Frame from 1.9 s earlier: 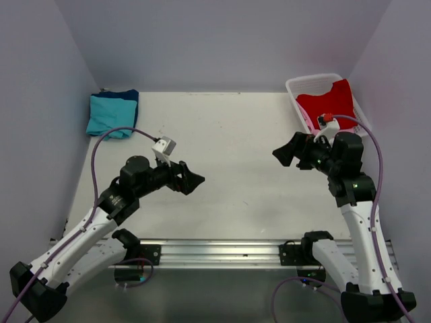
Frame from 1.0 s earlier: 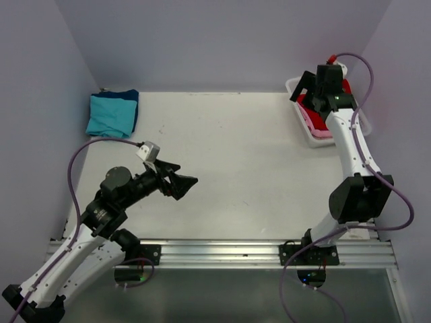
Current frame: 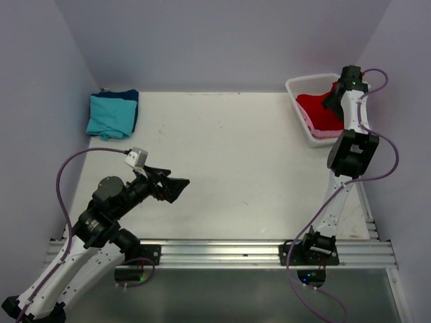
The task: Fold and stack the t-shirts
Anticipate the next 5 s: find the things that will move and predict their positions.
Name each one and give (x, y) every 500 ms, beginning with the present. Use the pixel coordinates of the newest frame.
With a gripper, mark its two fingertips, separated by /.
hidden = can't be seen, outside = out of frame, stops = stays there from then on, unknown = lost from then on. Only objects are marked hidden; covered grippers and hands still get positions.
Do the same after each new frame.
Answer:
red t-shirt: (329, 108) (329, 108) (329, 108) (325, 110) (306, 102) (238, 116) (226, 169) (231, 174) (244, 180) stops
robot's left gripper: (172, 172)/(189, 179) (171, 172)/(188, 179) (170, 172)/(187, 179) (170, 173)/(187, 180) (170, 173)/(186, 180) (168, 173)/(185, 179) (152, 175)/(170, 175) (176, 193)/(192, 192) (196, 198)/(209, 198) (208, 182)/(221, 180) (213, 171)/(225, 170)
robot's right gripper: (327, 109)/(339, 119) (318, 117)/(329, 126) (322, 123)/(322, 123) (320, 109)/(320, 109) (306, 86)/(306, 86) (253, 97)/(253, 97) (228, 143)/(228, 143) (233, 155)/(233, 155) (255, 156)/(255, 156) (258, 161)/(258, 161) (260, 163)/(260, 163)

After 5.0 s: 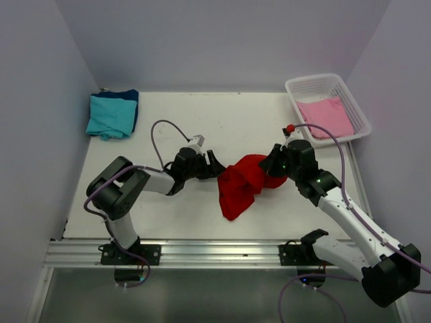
red t-shirt: (246, 182) (247, 183) (248, 184) (246, 184) (228, 172) (214, 171) (195, 162) (200, 148) (196, 152) (186, 155) (185, 155)
robot's left gripper: (214, 171)/(225, 169) (225, 171)/(232, 170) (225, 181)/(228, 181) (220, 179)/(220, 179) (206, 158)/(206, 158) (201, 150)/(201, 150) (197, 111)/(197, 111) (198, 92)/(198, 92) (195, 96)/(195, 96) (187, 103)/(187, 103) (182, 104)/(182, 104)
robot's right gripper: (260, 163)/(260, 163) (262, 164)/(262, 164) (262, 164)/(263, 164) (265, 165)/(265, 165) (268, 167)/(291, 173) (250, 169)/(267, 172) (247, 165)/(263, 168) (228, 173)/(240, 174) (203, 190)/(213, 189) (193, 184)/(201, 181) (206, 189)/(211, 186)

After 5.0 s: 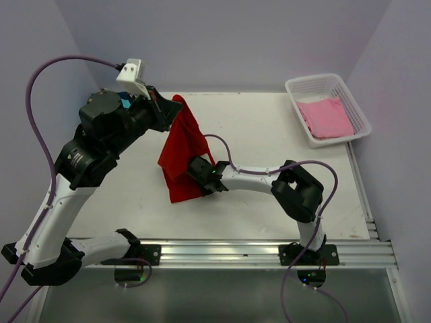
red t-shirt: (185, 155) (186, 156) (209, 170) (237, 186) (252, 194) (249, 194) stops
robot's left gripper: (182, 104)/(182, 104) (181, 107)/(181, 107) (166, 122)/(166, 122) (158, 168)/(158, 168) (172, 207)/(172, 207) (171, 195)/(185, 192) (197, 167)/(213, 171) (218, 173)/(224, 176) (222, 176)/(227, 179) (222, 177)/(228, 181) (224, 182)/(225, 182)
robot's right gripper: (206, 189)/(211, 186) (211, 188)/(211, 188) (242, 161)/(242, 161) (290, 143)/(290, 143) (295, 141)/(295, 141) (292, 140)/(292, 140) (287, 141)/(287, 141) (283, 143)/(283, 143) stops

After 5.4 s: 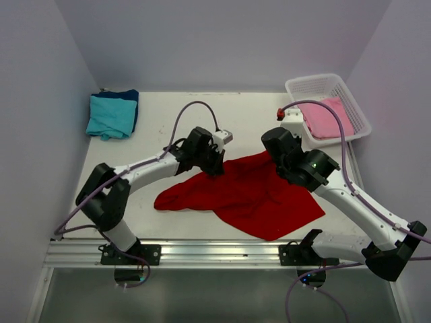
red t-shirt: (249, 194) (244, 188) (228, 179) (212, 156) (204, 139) (197, 110) (205, 122) (215, 177) (208, 163) (207, 158) (207, 155)
robot's left gripper: (224, 172)/(224, 172) (207, 129)/(207, 129) (159, 110)/(159, 110) (125, 76)/(125, 76) (165, 42)/(165, 42) (124, 35)/(124, 35) (48, 68)/(48, 68) (125, 79)/(125, 79) (143, 115)/(143, 115) (148, 99)/(148, 99) (140, 83)/(152, 81)
robot's right gripper: (285, 146)/(285, 146) (285, 146)/(285, 146) (292, 140)/(292, 140) (316, 107)/(316, 107) (302, 72)/(302, 72) (304, 58)/(304, 58) (382, 79)/(382, 79) (299, 92)/(299, 92) (280, 125)/(280, 125) (278, 111)/(278, 111) (263, 87)/(280, 90)

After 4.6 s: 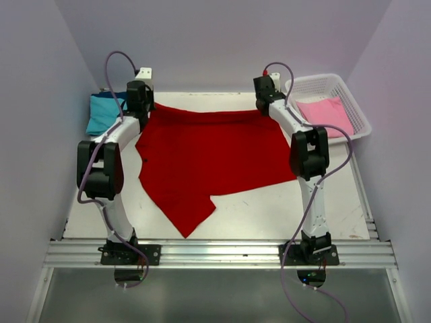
robot's left gripper: (148, 98)/(148, 98) (134, 80)/(156, 77) (133, 99)/(154, 94) (176, 156)/(187, 155) (177, 222)/(198, 230) (176, 231)/(194, 245) (183, 229)/(198, 244) (183, 232)/(196, 244) (186, 235)/(190, 239) (186, 235)/(186, 235) (189, 220)/(189, 220)
robot's right gripper: (278, 109)/(278, 109) (261, 84)/(281, 88) (263, 102)/(284, 105) (274, 138)/(279, 139) (283, 150)/(295, 151) (286, 152)/(296, 153) (288, 153)/(293, 154) (291, 155)/(291, 155) (292, 154)/(292, 154) (298, 158)/(305, 160) (299, 173)/(313, 180)

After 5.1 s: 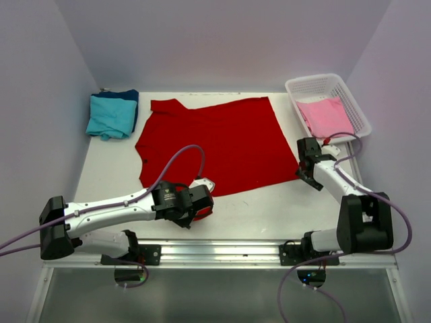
red t-shirt: (207, 154) (207, 154) (207, 154) (207, 154) (208, 154) (210, 155) (214, 158) (218, 161) (218, 160) (218, 155) (218, 153)
robot's left gripper: (185, 221)/(185, 221) (183, 221)/(183, 221) (183, 221)/(183, 221) (184, 221)/(184, 221) (184, 221)/(184, 221) (180, 213)/(180, 213) (178, 203)/(178, 203) (168, 208)/(168, 208) (169, 183)/(169, 183) (169, 165)/(169, 165) (163, 159)/(163, 159)
robot's right gripper: (305, 177)/(317, 185) (300, 176)/(310, 184) (303, 173)/(309, 178) (301, 172)/(306, 176) (298, 175)/(300, 176) (301, 173)/(301, 173) (307, 172)/(307, 172) (308, 177)/(308, 177) (304, 173)/(304, 173) (301, 163)/(301, 163) (299, 158)/(299, 158)

